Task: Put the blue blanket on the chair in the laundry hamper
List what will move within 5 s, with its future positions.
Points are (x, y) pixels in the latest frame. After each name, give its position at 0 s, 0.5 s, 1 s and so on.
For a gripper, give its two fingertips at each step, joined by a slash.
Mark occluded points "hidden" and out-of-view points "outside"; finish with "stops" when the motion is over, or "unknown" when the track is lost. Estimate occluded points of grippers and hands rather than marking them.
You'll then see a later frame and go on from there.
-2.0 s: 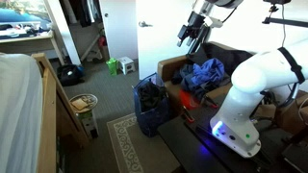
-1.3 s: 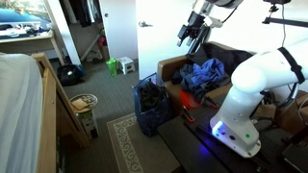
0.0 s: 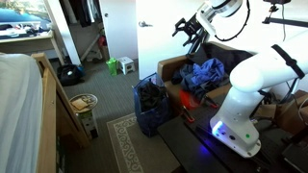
gripper: (183, 45)/(173, 37) (186, 43)/(178, 33) (195, 48)/(188, 39) (202, 57)/(195, 49) (205, 65)/(198, 58) (206, 67)/(200, 59) (211, 71)/(208, 63) (214, 76)/(213, 68) (215, 78)/(215, 73) (214, 73)/(214, 72) (210, 65)/(210, 64)

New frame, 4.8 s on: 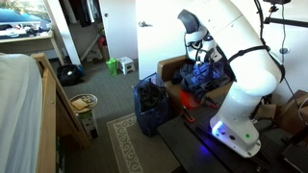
blue blanket: (207, 73) (205, 70) (198, 68) (192, 66) (186, 63) (177, 60) (165, 57) (156, 55) (156, 58) (159, 63) (160, 66)
gripper: (212, 69)/(212, 68) (208, 60)/(208, 59) (202, 54)/(202, 53) (195, 51)/(195, 50) (195, 50)/(194, 49) (182, 41)/(182, 40) (169, 36)/(169, 35) (159, 33)/(158, 32) (154, 33)/(153, 32) (165, 42)/(164, 41) (166, 46)/(166, 45)

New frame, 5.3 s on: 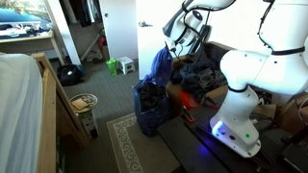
blue blanket: (161, 68) (160, 73) (159, 77) (157, 80) (156, 83) (155, 85) (154, 86) (153, 88) (152, 90) stops
gripper: (166, 49)/(166, 49) (164, 55)/(163, 55) (160, 62)/(160, 61) (158, 67)/(158, 66) (156, 70)/(156, 70) (157, 70)/(156, 70) (153, 75)/(152, 74) (150, 80)/(149, 80) (149, 88)/(148, 87) (147, 91)/(146, 91) (147, 90)/(142, 89)

